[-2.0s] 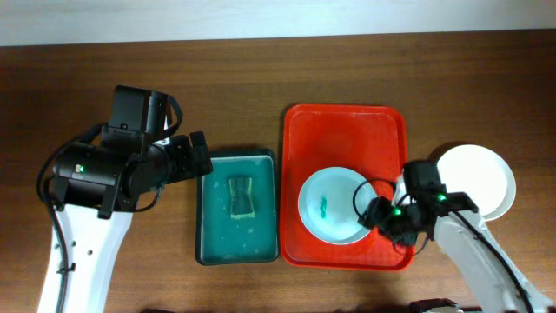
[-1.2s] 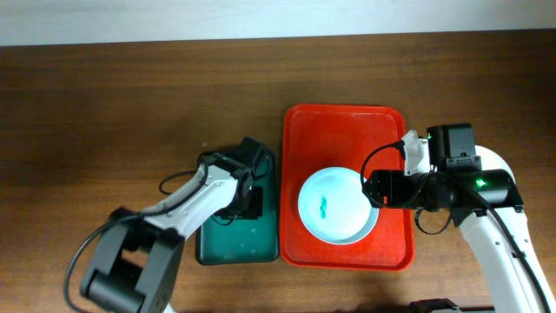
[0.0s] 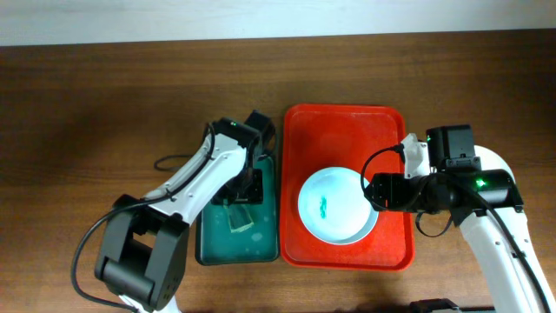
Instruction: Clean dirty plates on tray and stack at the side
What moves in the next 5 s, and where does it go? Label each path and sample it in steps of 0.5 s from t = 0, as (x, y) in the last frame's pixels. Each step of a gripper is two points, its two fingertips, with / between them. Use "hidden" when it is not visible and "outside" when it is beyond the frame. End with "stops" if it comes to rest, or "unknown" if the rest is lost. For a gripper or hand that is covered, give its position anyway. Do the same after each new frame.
light blue plate: (338, 205) (338, 205) (337, 204) (332, 201) (328, 197) (328, 199) stops
green sponge: (239, 214) (241, 211) (249, 208) (281, 199) (311, 192) (315, 197) (326, 196) (303, 191) (272, 185) (242, 179) (243, 202)
robot's left gripper: (226, 202)/(250, 201) (234, 199)/(257, 201) (240, 208)/(240, 208) (252, 167)/(252, 167) (318, 186)/(318, 186) (310, 184)/(310, 184) (315, 202)/(315, 202) (342, 204)/(342, 204) (298, 191)/(298, 191) (243, 166)/(243, 166) (224, 177)/(256, 174)
robot's right gripper: (366, 193)/(398, 195) (366, 195)/(398, 196) (377, 192)/(395, 194) (370, 201)/(374, 202) (363, 207)/(363, 207) stops

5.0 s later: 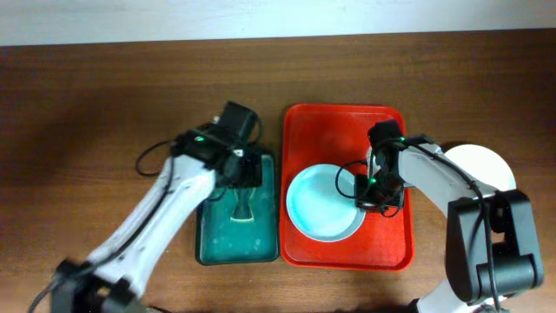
light blue plate: (326, 203) (260, 198) (259, 167) (252, 160) (253, 159) (256, 156) (273, 155) (347, 162) (420, 168) (467, 174) (473, 179)
robot's left gripper: (224, 177)/(256, 174) (164, 162)/(209, 147) stops
robot's right gripper: (362, 210)/(363, 210) (302, 191)/(302, 191) (306, 162)/(306, 161) (297, 159)/(297, 159) (297, 158)/(298, 158) (297, 158)/(298, 158) (299, 152)/(300, 152) (298, 172)/(298, 172) (519, 182)/(519, 182) (493, 216)/(493, 216) (435, 158)/(457, 169)

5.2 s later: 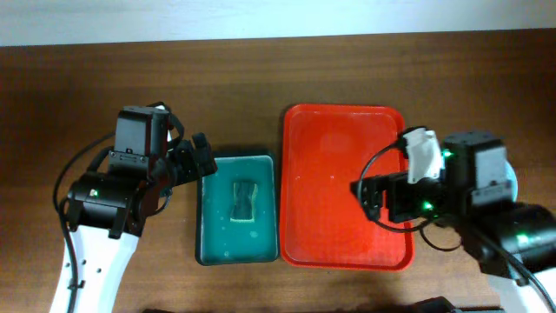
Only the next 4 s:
robot's left gripper: (164, 162)/(209, 147) (164, 162)/(209, 147) (164, 162)/(209, 147) (164, 162)/(209, 147) (131, 176)/(177, 160) (147, 201)/(186, 193) stops
robot's right gripper: (353, 186)/(395, 177) (418, 192)/(478, 182) (393, 195)/(439, 192) (390, 189)/(434, 186) stops

